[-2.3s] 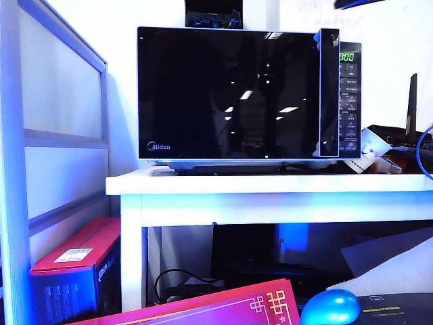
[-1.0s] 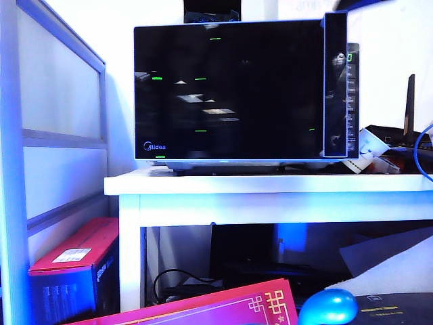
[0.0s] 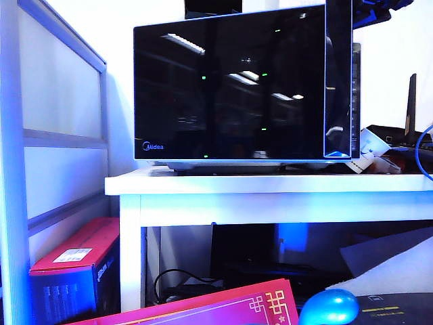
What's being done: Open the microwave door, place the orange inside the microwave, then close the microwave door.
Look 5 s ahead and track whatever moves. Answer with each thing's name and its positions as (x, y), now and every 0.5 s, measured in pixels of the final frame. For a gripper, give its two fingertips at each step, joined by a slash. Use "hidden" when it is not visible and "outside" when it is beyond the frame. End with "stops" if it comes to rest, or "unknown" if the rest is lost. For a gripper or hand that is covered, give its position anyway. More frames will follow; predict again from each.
black microwave door: (242, 83) (243, 82) (244, 82) (244, 83) (243, 82) (239, 78) (237, 77) (234, 76) (229, 76) (219, 75) (223, 75)
robot's right gripper: (325, 29)/(329, 30) (325, 11)/(329, 12) outside (343, 18)/(347, 18) (320, 9)/(323, 11) outside (321, 25)/(325, 26) (287, 22)/(290, 23) (281, 14)/(283, 15) (257, 0)/(259, 3) (277, 14)/(280, 15)

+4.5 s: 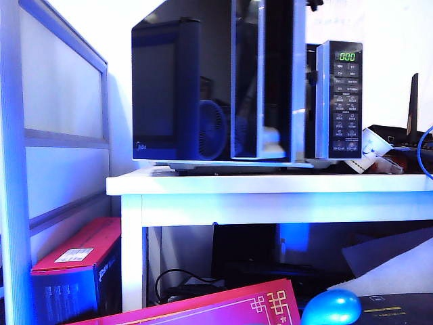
black microwave door: (219, 75) (223, 75) (229, 76) (233, 76) (231, 76) (224, 75) (211, 75) (208, 75) (216, 75) (221, 75) (221, 75)
robot's left gripper: outside outside outside outside (238, 2)/outside outside (255, 9)/outside (256, 7)/outside outside (260, 6)/outside (258, 10)/outside
robot's right gripper: (257, 0)/(259, 3) (277, 14)/(280, 15) (295, 24)/(298, 24) (293, 25)/(300, 23) (279, 2)/outside outside outside outside outside (253, 5)/outside (254, 6)/outside

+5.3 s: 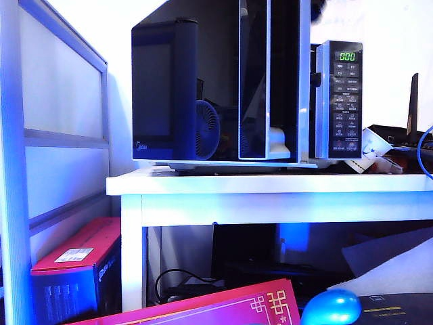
black microwave door: (221, 75) (208, 75) (159, 75) (117, 74) (133, 74) (129, 74) (129, 74) (128, 74) (125, 74) (122, 74) (120, 74)
orange: hidden (296, 38) (287, 74) (282, 76) (266, 91) (248, 110) (244, 113) (241, 114) (235, 117) (229, 122) (225, 126)
robot's left gripper: (253, 11)/outside (231, 28)/outside (229, 30)/(246, 17) (222, 39)/(241, 26) stops
robot's right gripper: (266, 25)/(278, 11) (287, 35)/(303, 22) (275, 61)/(296, 61) (264, 76)/(287, 80) (245, 90)/(269, 93) (233, 106)/(257, 106) (232, 114)/(256, 114) (227, 109)/(251, 109) (222, 120)/(246, 120) (216, 122)/(238, 121) (212, 125)/(235, 124)

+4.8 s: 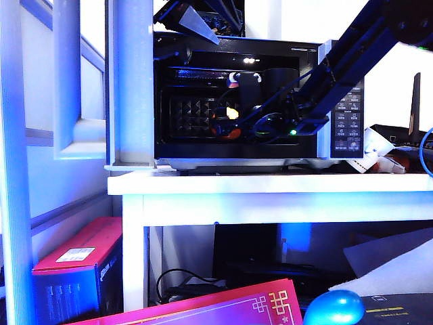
black microwave door: (120, 74) (119, 74) (122, 74) (124, 74) (124, 74) (124, 74) (124, 74) (124, 74) (124, 74) (126, 74) (137, 74)
orange: (226, 124) (224, 128) (223, 128) (225, 129) (230, 129) (243, 128) (256, 128) (260, 129) (255, 129) stops
robot's left gripper: (221, 40)/(242, 26) (221, 41)/(242, 27) (221, 41)/(241, 27) (221, 42)/(241, 28) (220, 42)/(241, 28) (220, 42)/(241, 28) (221, 42)/(241, 28) (221, 42)/(241, 27) (221, 41)/(241, 27) outside outside
robot's right gripper: (214, 121)/(236, 120) (207, 127)/(233, 124) (207, 131)/(234, 128) (213, 135)/(239, 129) (221, 133)/(247, 124) (225, 128)/(251, 120) (234, 129)/(258, 120) (248, 145)/(268, 133) (271, 129)/(290, 120) (289, 78)/(309, 69) (313, 8)/(315, 7)

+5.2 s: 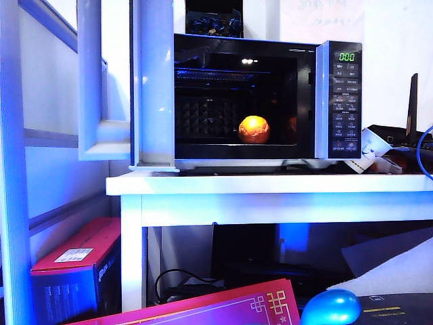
black microwave door: (140, 74) (141, 74) (211, 75) (243, 80) (242, 91) (242, 91) (241, 91) (239, 93) (237, 95) stops
robot's left gripper: outside outside outside (221, 1)/(221, 1) (249, 15)/(249, 15) (264, 10)/(264, 10) (280, 40)/(280, 40) (272, 33)/(272, 33) (275, 46)/(275, 46) (260, 59)/(260, 59) outside

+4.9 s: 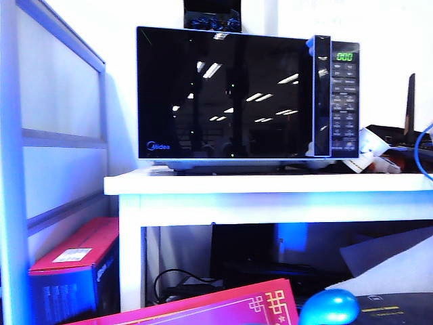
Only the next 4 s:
robot's left gripper: outside outside outside outside outside (78, 118)/(78, 118) (67, 160)/(68, 160) (48, 132)/(48, 132) outside

